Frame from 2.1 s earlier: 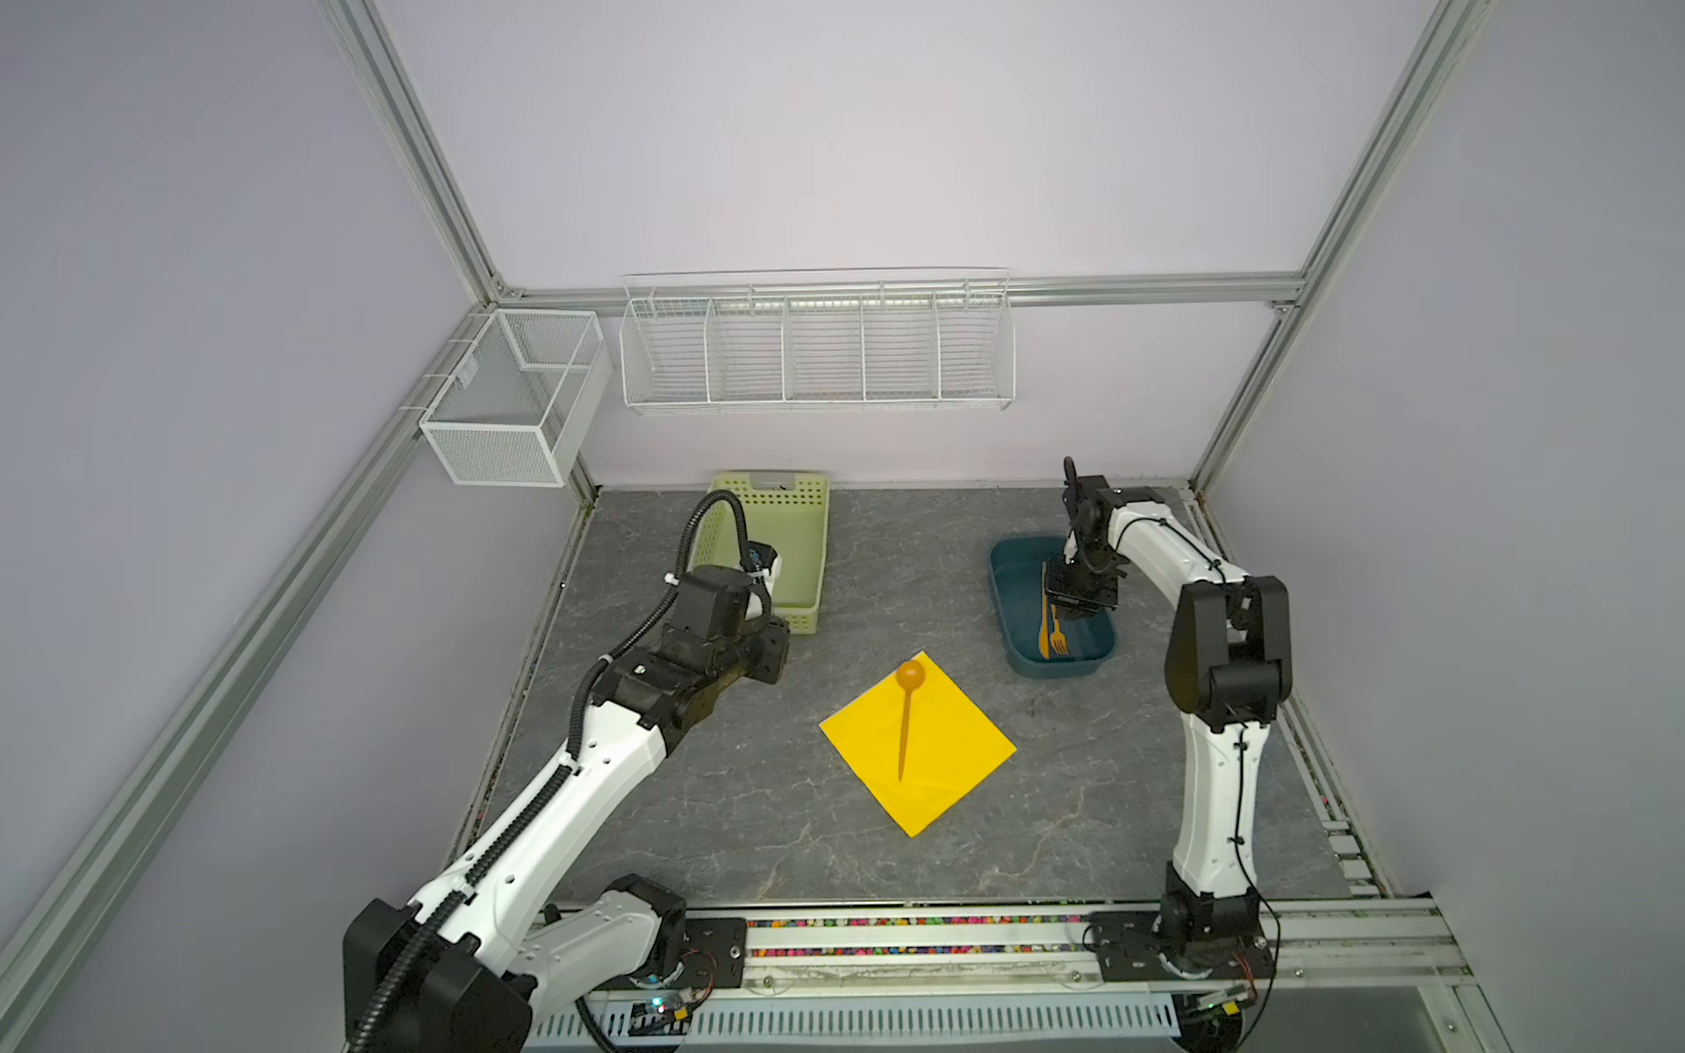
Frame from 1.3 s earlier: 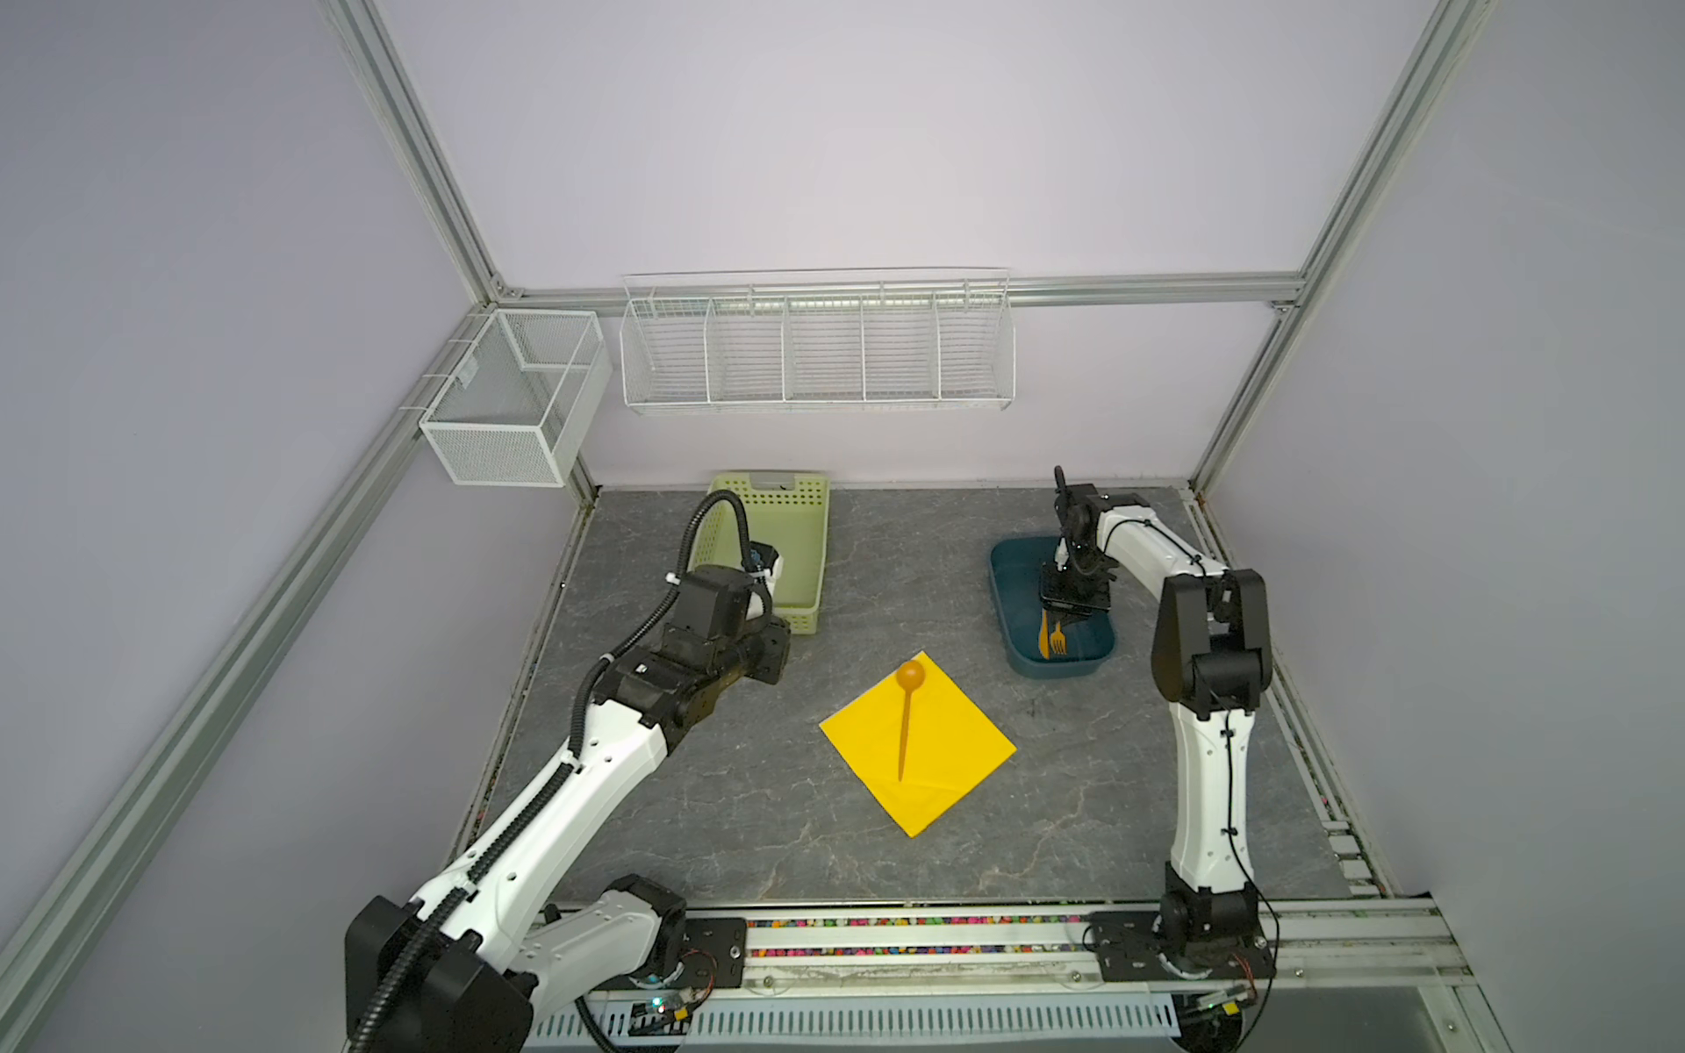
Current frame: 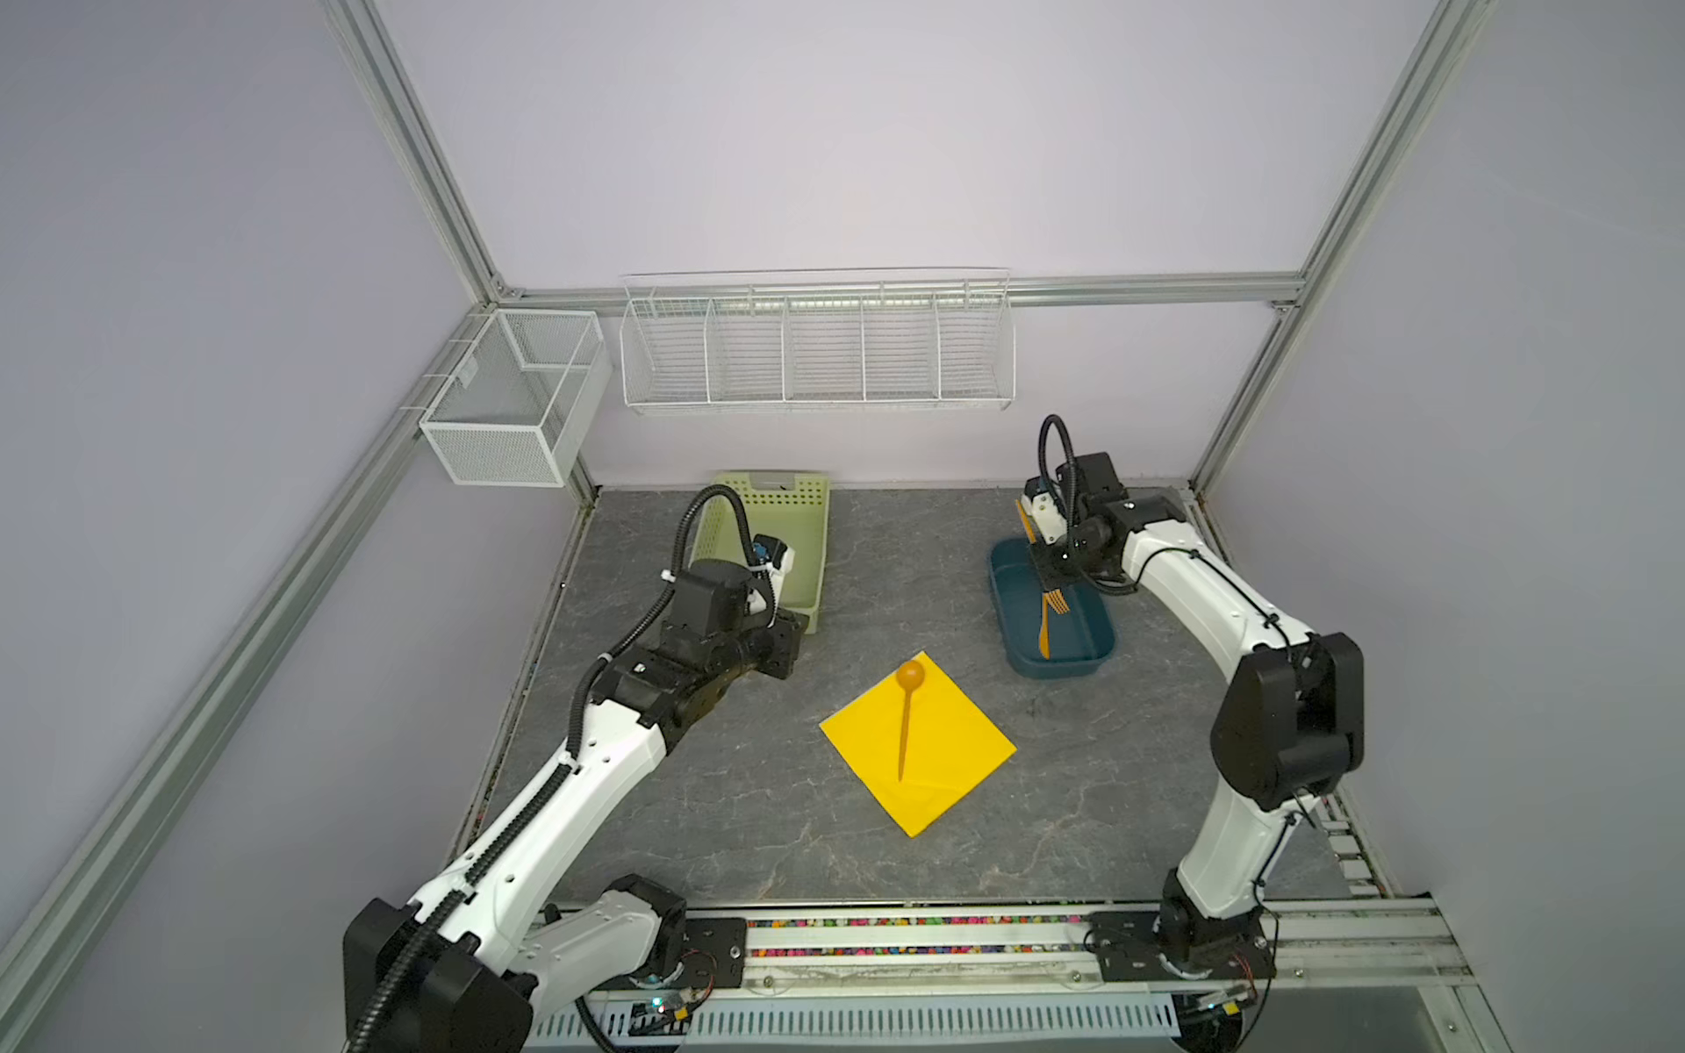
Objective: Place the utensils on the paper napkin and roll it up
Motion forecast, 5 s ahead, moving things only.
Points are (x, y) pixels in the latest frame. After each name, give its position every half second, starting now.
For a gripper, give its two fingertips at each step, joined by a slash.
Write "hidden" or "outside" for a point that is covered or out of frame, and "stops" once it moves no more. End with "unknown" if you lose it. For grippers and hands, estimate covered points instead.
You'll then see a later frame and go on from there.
orange plastic fork: (1037, 555) (977, 574) (924, 587) (912, 608) (900, 629) (895, 638) (895, 640) (894, 638) (891, 625) (897, 600) (903, 588)
left gripper: (798, 655)/(790, 642) (808, 637)/(808, 619) (845, 624)/(848, 605) (866, 640)/(859, 621) (887, 657)/(870, 636) (894, 664)/(874, 645) (893, 666)/(874, 650) (886, 656)/(878, 651) (883, 644)/(875, 639) (886, 624)/(881, 619) (895, 613)/(889, 608)
right gripper: (1040, 579)/(1050, 577) (995, 577)/(1001, 569) (937, 579)/(935, 571) (921, 600)/(919, 592) (904, 621)/(904, 613) (899, 630)/(899, 622) (900, 632)/(900, 624) (901, 630)/(910, 618) (923, 620)/(936, 609) (951, 621)/(949, 602) (925, 604)/(924, 590)

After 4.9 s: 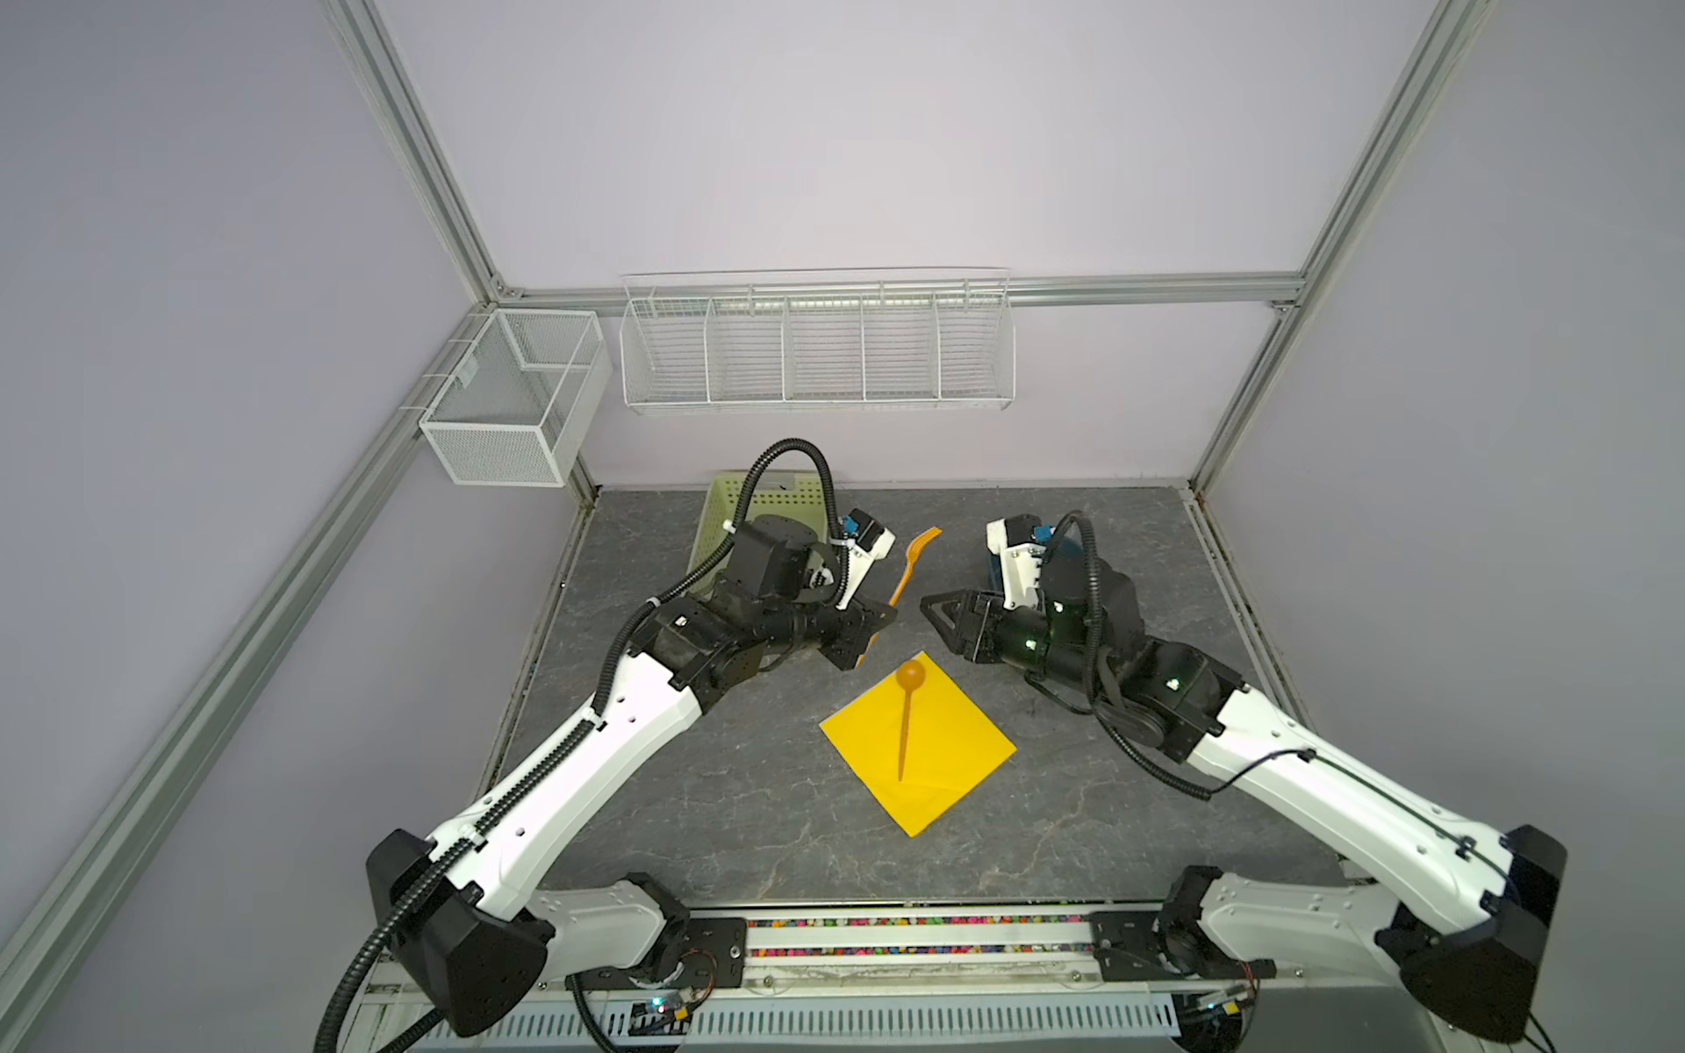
orange plastic fork: (903, 587) (903, 590) (903, 590) (903, 589) (903, 587) (904, 588) (909, 595) (919, 627) (919, 687) (922, 724) (932, 727)
left gripper: (893, 613)/(887, 608) (903, 613)/(898, 605) (905, 613)/(900, 605) (906, 613)/(900, 605) (904, 613)/(895, 600) (903, 614)/(885, 595) (893, 612)/(868, 588) (861, 605)/(838, 587) (842, 613)/(820, 598) (829, 616)/(811, 603) (827, 616)/(808, 603)
right gripper: (924, 611)/(924, 598) (927, 577)/(924, 561) (911, 579)/(912, 565) (903, 576)/(906, 567) (904, 574)/(907, 569) (907, 575)/(909, 570) (910, 584)/(913, 579) (914, 618)/(920, 613) (916, 666)/(923, 662) (916, 700)/(927, 698) (927, 706)/(937, 703)

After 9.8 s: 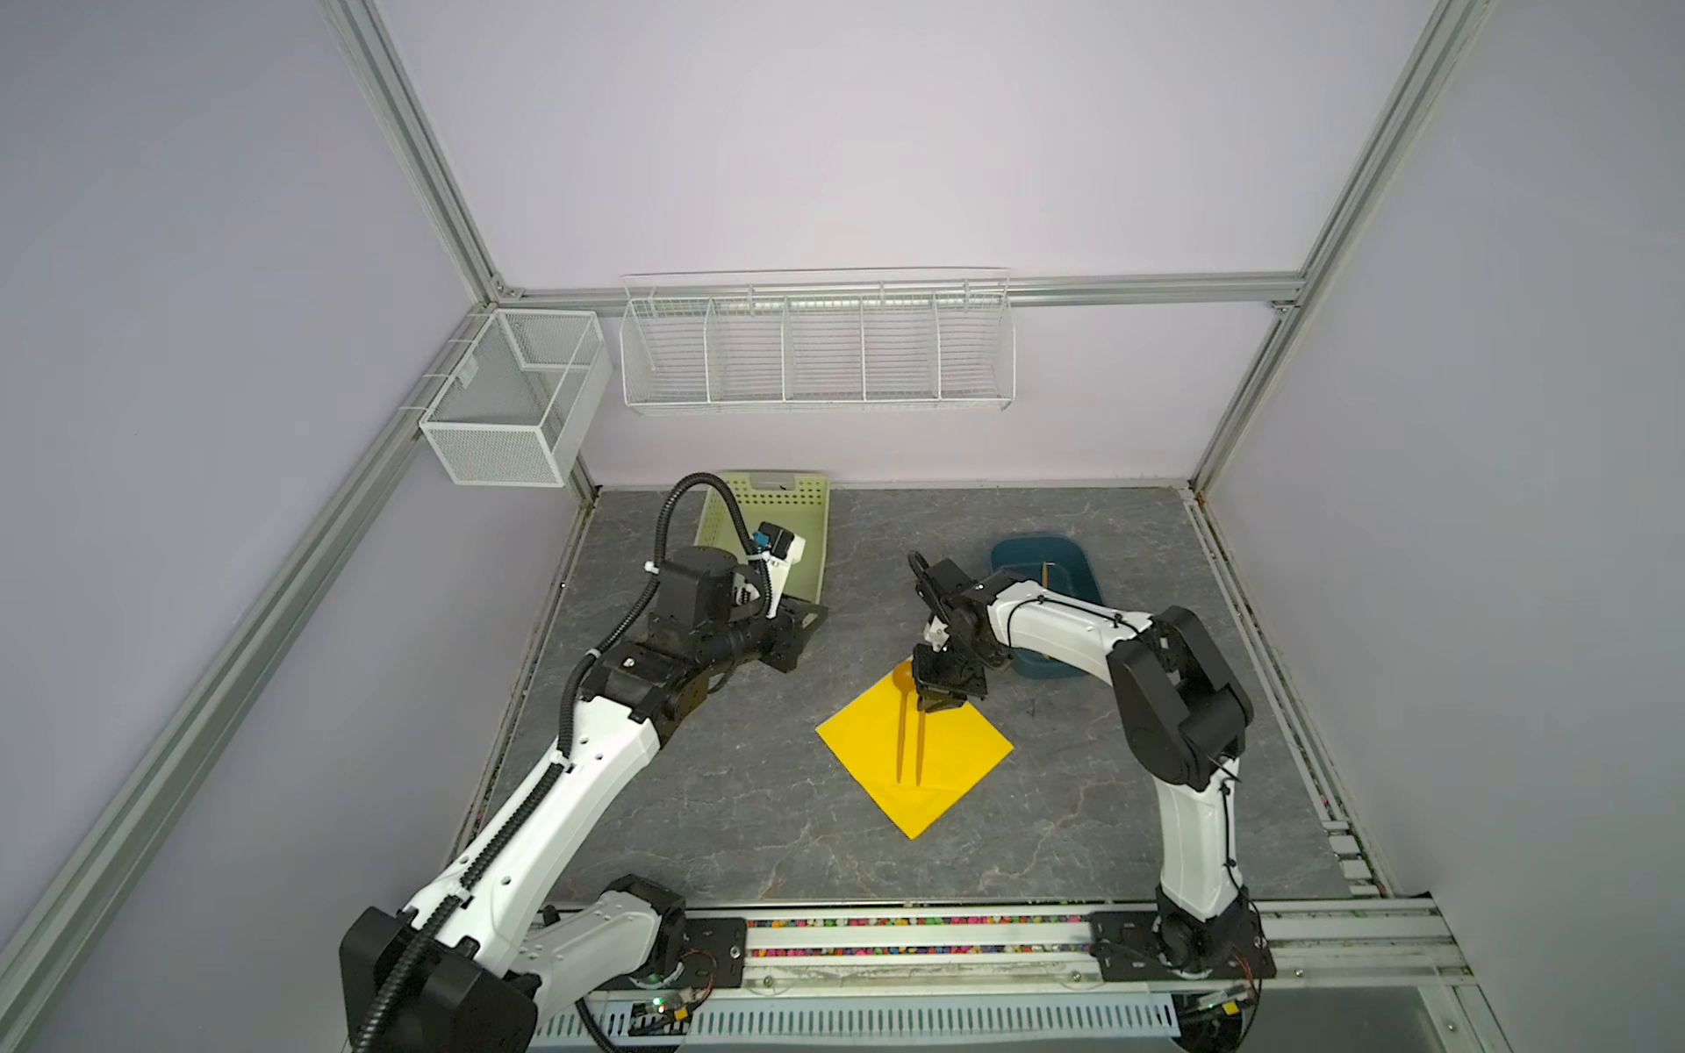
orange plastic knife: (1045, 611) (1045, 611) (1045, 611) (1045, 611) (1045, 611) (1045, 611) (1043, 611) (1029, 592) (1010, 565) (978, 562) (922, 615)
left gripper: (824, 616)/(808, 603) (824, 616)/(808, 603) (824, 616)/(808, 603) (824, 616)/(808, 603) (822, 616)/(806, 603) (821, 616)/(806, 603) (821, 616)/(806, 603) (821, 610)/(804, 598) (821, 601)/(802, 590) (833, 596)/(810, 584) (872, 609)/(846, 593)
right gripper: (919, 708)/(935, 708) (923, 699)/(940, 699) (962, 652)/(982, 654) (1016, 600)/(1037, 603) (1035, 592)/(1056, 595) (1035, 601)/(1056, 604) (1038, 603)/(1052, 604) (1033, 595)/(1043, 593) (1023, 583)/(1032, 579) (997, 582)/(1002, 577) (934, 610)/(932, 602)

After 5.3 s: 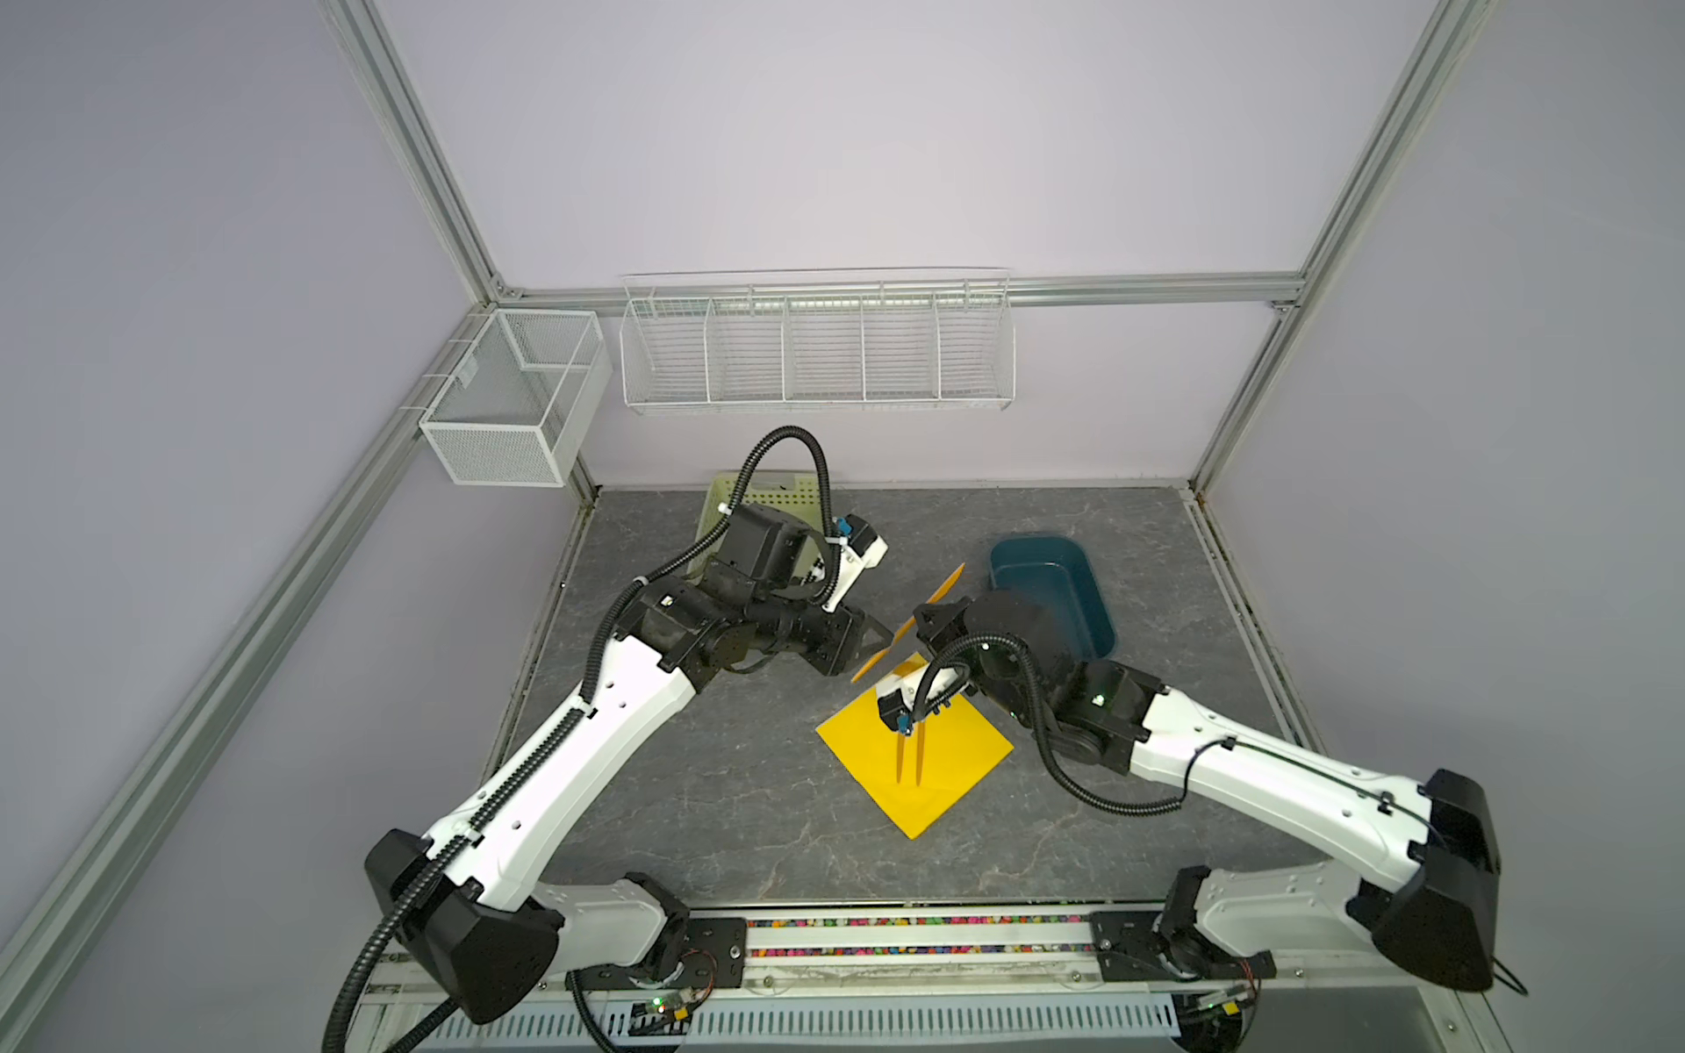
orange plastic knife: (908, 621) (906, 621) (903, 626) (893, 571) (895, 545) (896, 533) (898, 527) (896, 524) (895, 527) (898, 529) (915, 547)
left gripper: (890, 634)/(866, 619) (895, 658)/(869, 634) (890, 655)/(879, 648) (874, 621)/(866, 616) (880, 596)/(872, 590) (883, 586)/(876, 581) (888, 584)/(879, 578) (888, 586)/(875, 575) (889, 587)/(871, 574) (895, 587)/(875, 575) (910, 611)/(889, 592)
right gripper: (916, 616)/(916, 608) (914, 613)/(914, 605) (916, 619)/(919, 608) (929, 608)/(935, 590) (918, 576)/(916, 561) (886, 541)/(887, 528) (882, 537)/(885, 528) (884, 537)/(886, 531) (886, 539)/(889, 533) (889, 541)/(891, 536) (904, 568)/(907, 562)

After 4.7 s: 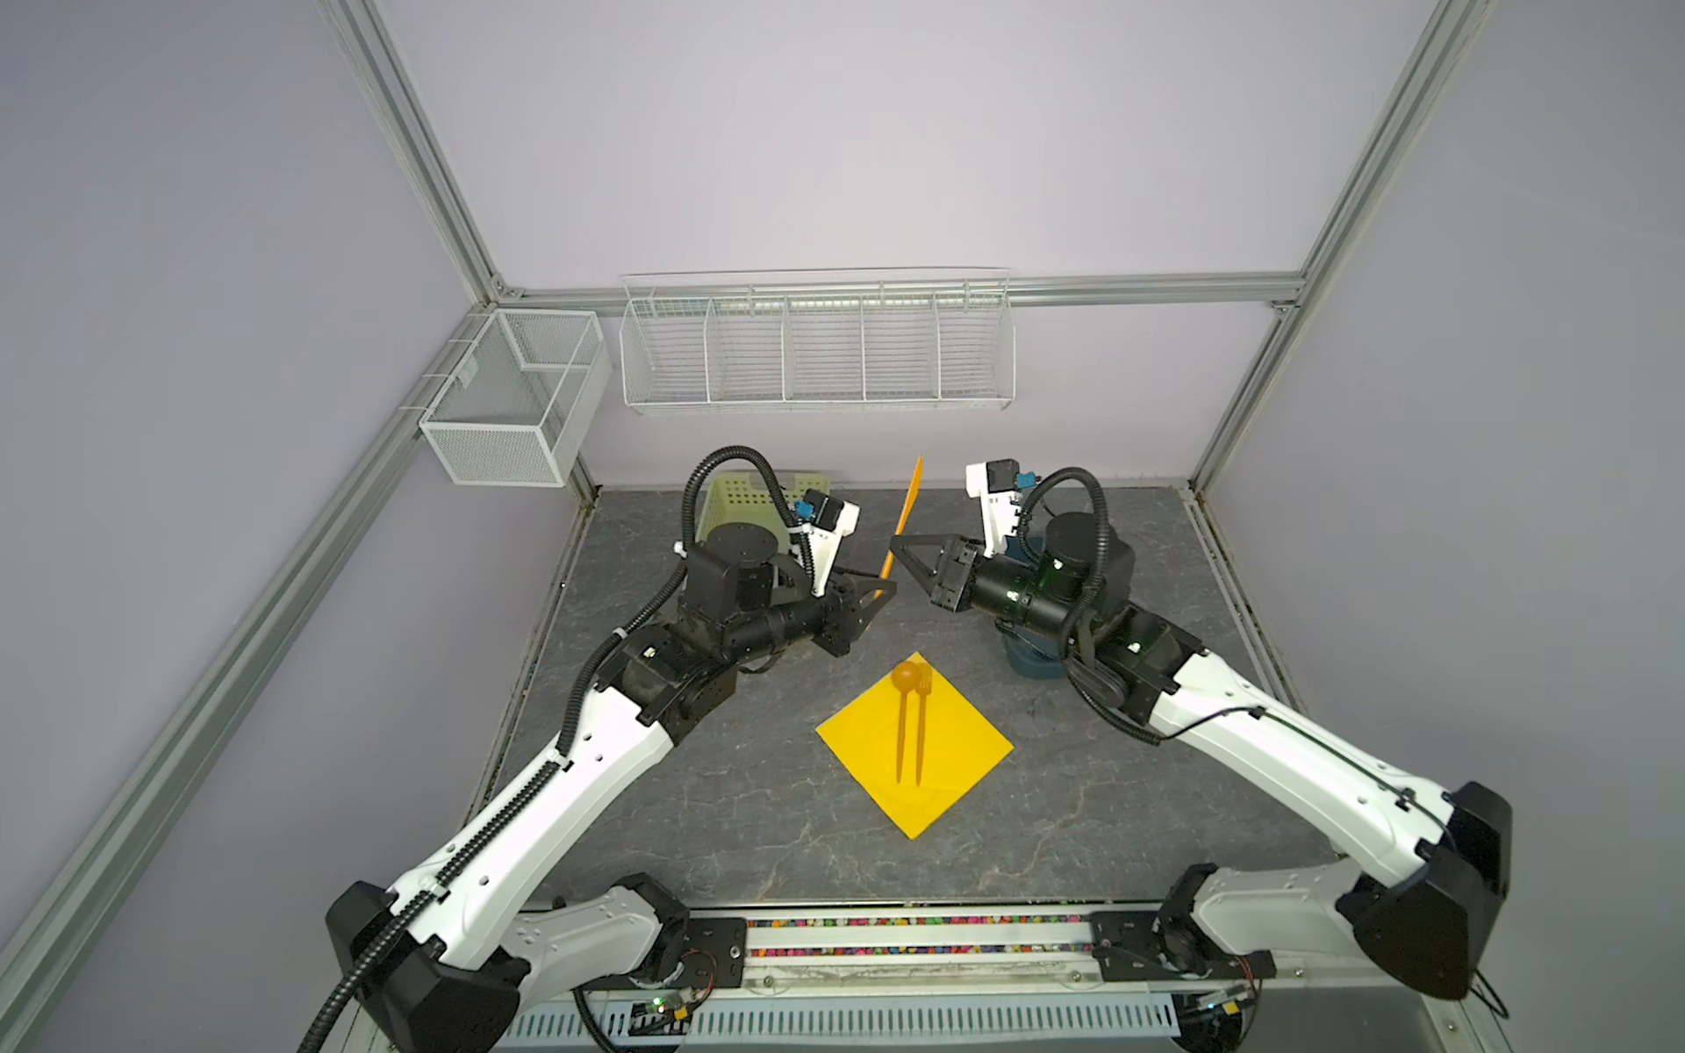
orange plastic knife: (900, 529) (924, 558) (924, 587) (924, 611) (925, 609) (927, 603) (927, 597) (927, 586) (910, 595) (898, 621) (924, 671)
left gripper: (898, 587)/(877, 577) (919, 627)/(898, 603) (922, 651)/(907, 622) (924, 670)/(914, 637) (922, 665)/(914, 637) (922, 663)/(914, 638) (922, 654)/(917, 639) (924, 639)/(919, 633) (914, 642)/(906, 638) (908, 659)/(897, 656) (932, 689)/(921, 688)
right gripper: (890, 542)/(893, 537) (914, 584)/(916, 579) (918, 615)/(921, 608) (922, 640)/(924, 632) (922, 639)/(924, 631) (922, 638)/(925, 628) (930, 638)/(933, 619) (943, 635)/(946, 602) (1011, 598)/(1010, 575) (1073, 570)/(1068, 557) (1082, 577)/(1078, 564)

